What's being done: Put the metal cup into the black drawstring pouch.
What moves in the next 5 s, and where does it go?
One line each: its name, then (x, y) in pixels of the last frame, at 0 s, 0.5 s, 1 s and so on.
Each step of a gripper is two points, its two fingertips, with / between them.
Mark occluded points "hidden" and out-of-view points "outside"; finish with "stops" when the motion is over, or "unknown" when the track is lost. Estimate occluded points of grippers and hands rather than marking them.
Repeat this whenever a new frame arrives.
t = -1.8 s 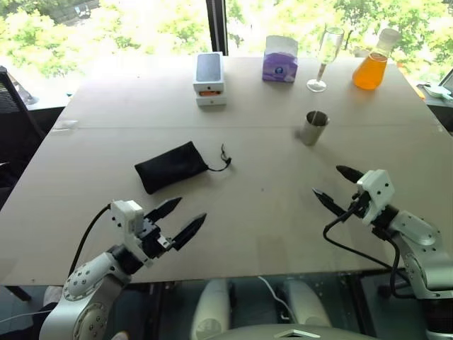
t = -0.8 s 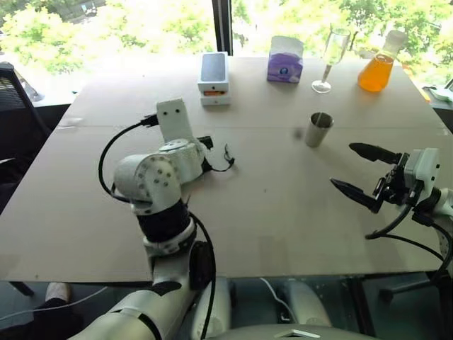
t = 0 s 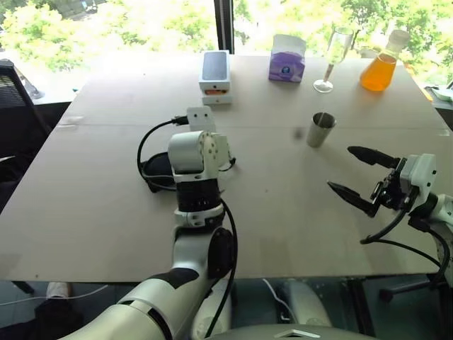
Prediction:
black drawstring pouch: (178, 167) (177, 168) (160, 173) (180, 147) (195, 152) (195, 152) (193, 148) (193, 145) (193, 143) (202, 144) (209, 146)
left gripper: (198, 157)/(215, 163) (200, 159)/(208, 161) (190, 159)/(195, 162) (189, 152)/(194, 156) (200, 155)/(205, 159) (198, 152)/(205, 157) (199, 148)/(206, 153) (201, 147)/(207, 152) (204, 147)/(209, 151) (215, 153)/(219, 157) (223, 157)/(225, 161)
right gripper: (347, 148)/(327, 182) (349, 148)/(328, 181) (349, 148)/(326, 180) (349, 147)/(326, 178) (348, 148)/(325, 179) (343, 152)/(324, 187) (342, 156)/(324, 190) (340, 155)/(321, 189) (337, 152)/(316, 186) (338, 138)/(317, 170) (333, 125)/(320, 148)

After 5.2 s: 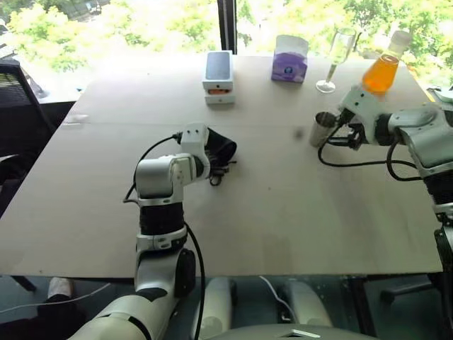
black drawstring pouch: (210, 146) (208, 146) (208, 147) (208, 148) (209, 148) (211, 150) (213, 150) (217, 149) (218, 137) (223, 132) (221, 134)
metal cup: (322, 129) (319, 128) (321, 125) (295, 147) (271, 158) (257, 158) (244, 157) (241, 157) hidden hidden hidden
left gripper: (224, 157)/(226, 161) (222, 158)/(224, 161) (222, 160)/(224, 164) (222, 160)/(224, 163) (228, 159)/(229, 163) (234, 158)/(236, 161) (239, 154)/(240, 158) (243, 148)/(245, 152) (243, 126)/(245, 129) stops
right gripper: (329, 122)/(320, 140) (321, 120)/(314, 141) (319, 123)/(315, 132) (297, 144)/(290, 152) (276, 156)/(266, 161) (261, 156)/(252, 161) (248, 156)/(239, 160) (245, 156)/(238, 159) (231, 149)/(225, 154) (237, 142)/(231, 147) (235, 143)/(229, 149)

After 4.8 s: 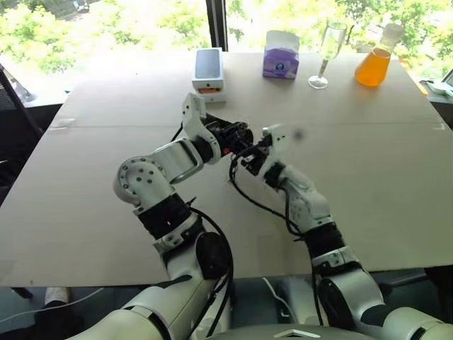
black drawstring pouch: (223, 133) (218, 135) (217, 135) (219, 142) (221, 156) (222, 162) (221, 157) (216, 145) (215, 139) (217, 139) (226, 140)
left gripper: (245, 125)/(246, 128) (245, 121)/(247, 124) (242, 121)/(244, 123) (241, 124)/(243, 127) (239, 135)/(241, 138) (236, 144)/(238, 147) (233, 140)/(235, 143) (225, 126)/(227, 129) (221, 119)/(223, 122) (223, 121)/(225, 123) (240, 124)/(247, 134)
right gripper: (239, 142)/(232, 147) (229, 145)/(224, 152) (227, 142)/(221, 149) (222, 147)/(217, 157) (221, 155)/(216, 170) (231, 155)/(224, 176) (247, 150)/(237, 172) (242, 166)/(230, 181) (222, 171)/(216, 179) (249, 148)/(246, 153) (280, 118)/(277, 122)

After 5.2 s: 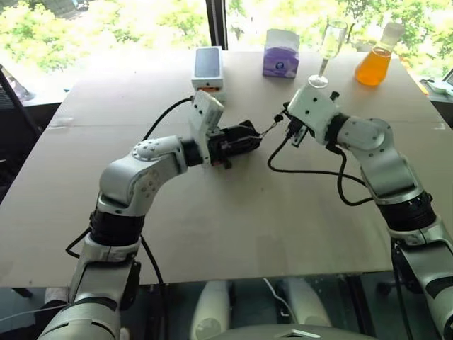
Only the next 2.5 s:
black drawstring pouch: (231, 141) (231, 144) (231, 146) stops
left gripper: (251, 125)/(261, 140) (264, 114)/(273, 123) (272, 119)/(275, 125) (260, 138)/(263, 142) (247, 117)/(264, 124) (179, 171)/(203, 182)
right gripper: (285, 106)/(282, 112) (269, 108)/(271, 113) (271, 104)/(273, 110) (345, 112)/(343, 115) (333, 160)/(316, 176) (362, 171)/(339, 194)

